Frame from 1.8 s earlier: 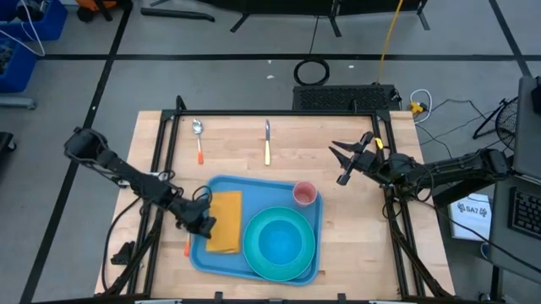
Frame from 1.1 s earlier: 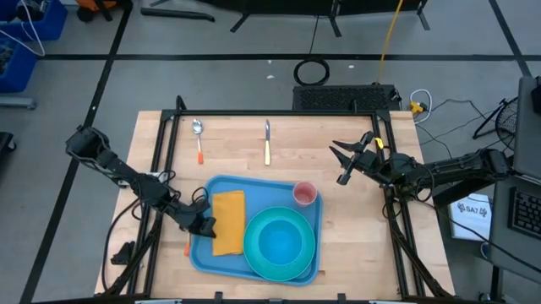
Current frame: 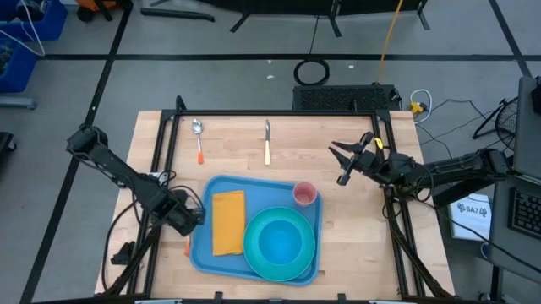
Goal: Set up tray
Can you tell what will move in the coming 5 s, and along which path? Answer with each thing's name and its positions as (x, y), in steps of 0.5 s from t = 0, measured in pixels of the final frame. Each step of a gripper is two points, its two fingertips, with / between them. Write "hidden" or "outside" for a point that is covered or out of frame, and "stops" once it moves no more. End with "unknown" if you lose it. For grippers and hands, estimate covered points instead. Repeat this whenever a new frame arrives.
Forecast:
orange-handled fork: (190, 229) (190, 229) (190, 229) (191, 229) (185, 226) (205, 216) (220, 216) (227, 224) (223, 223) (220, 223) (216, 223)
robot's left gripper: (186, 222)/(189, 222) (188, 223)/(191, 222) (187, 222)/(191, 222) (188, 225)/(192, 224) (183, 222)/(183, 222) (205, 208)/(205, 208) (224, 207)/(225, 208) (228, 220)/(228, 220) (219, 223)/(219, 223) (219, 222)/(220, 222) (216, 218)/(217, 218)

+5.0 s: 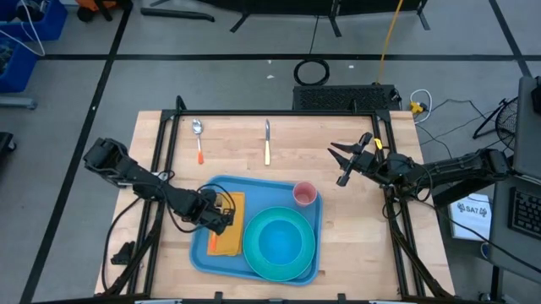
orange-handled spoon: (199, 141) (199, 141) (199, 141) (199, 141) (199, 141) (199, 141) (199, 141) (199, 141) (199, 141) (206, 148) (216, 156)
robot's left gripper: (216, 218)/(217, 218) (218, 217)/(220, 217) (219, 212)/(224, 213) (189, 163)/(195, 162) (194, 145)/(200, 145) (195, 145)/(201, 145) (194, 138)/(200, 138) (196, 140)/(201, 140) (197, 146)/(202, 145) (199, 147)/(199, 147) (211, 145)/(212, 145)

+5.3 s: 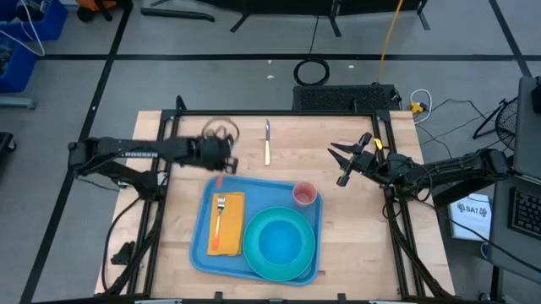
orange-handled spoon: (221, 160) (231, 201) (230, 224) (226, 225) (226, 222) (229, 224) (229, 225) (229, 226) stops
robot's left gripper: (225, 162)/(225, 162) (239, 207)/(239, 207) (237, 227)/(237, 226) (229, 227)/(230, 227) (230, 221)/(231, 221) (233, 225)/(233, 225) (229, 226)/(230, 226) (228, 228)/(228, 228) (227, 231)/(230, 231) (232, 218)/(237, 218) (255, 161)/(260, 161)

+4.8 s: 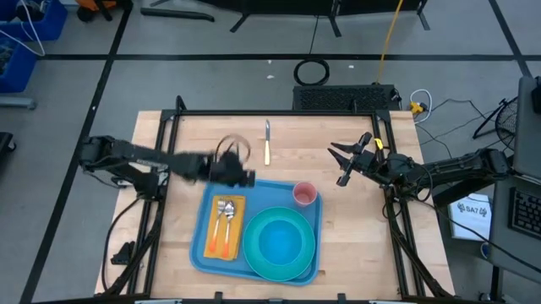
cream-handled knife: (267, 143) (267, 143) (267, 143) (267, 143) (268, 142) (268, 142) (269, 141) (263, 161) (248, 206) (238, 226) (236, 230)
robot's left gripper: (246, 179)/(251, 180) (254, 149)/(258, 148) (259, 146)/(264, 147) (265, 147)/(271, 148) (265, 153)/(270, 154) (262, 153)/(265, 154) (263, 150)/(266, 151) (256, 171)/(259, 173) (241, 225)/(245, 226) (237, 246)/(241, 246) (235, 246)/(238, 246)

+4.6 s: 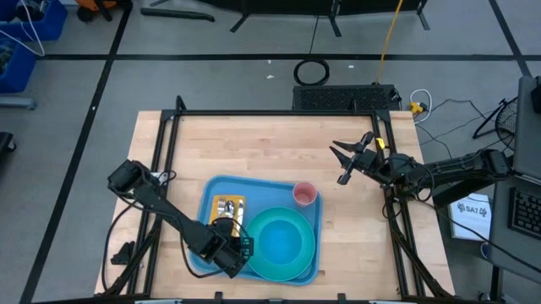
robot's left gripper: (235, 245)/(239, 246) (234, 247)/(238, 247) (232, 246)/(236, 246) (232, 245)/(236, 246) (234, 246)/(237, 247) (230, 249)/(243, 250) (234, 218)/(244, 229) (202, 174)/(211, 186) (203, 173)/(208, 184) (205, 169)/(208, 183) (209, 165)/(211, 179)
robot's right gripper: (331, 146)/(333, 142) (331, 146)/(333, 142) (330, 146)/(333, 142) (330, 146)/(333, 142) (330, 146)/(333, 142) (330, 146)/(333, 142) (332, 147)/(334, 143) (356, 149)/(358, 145) (361, 165)/(361, 161) (350, 183)/(349, 178) (349, 186)/(348, 181)

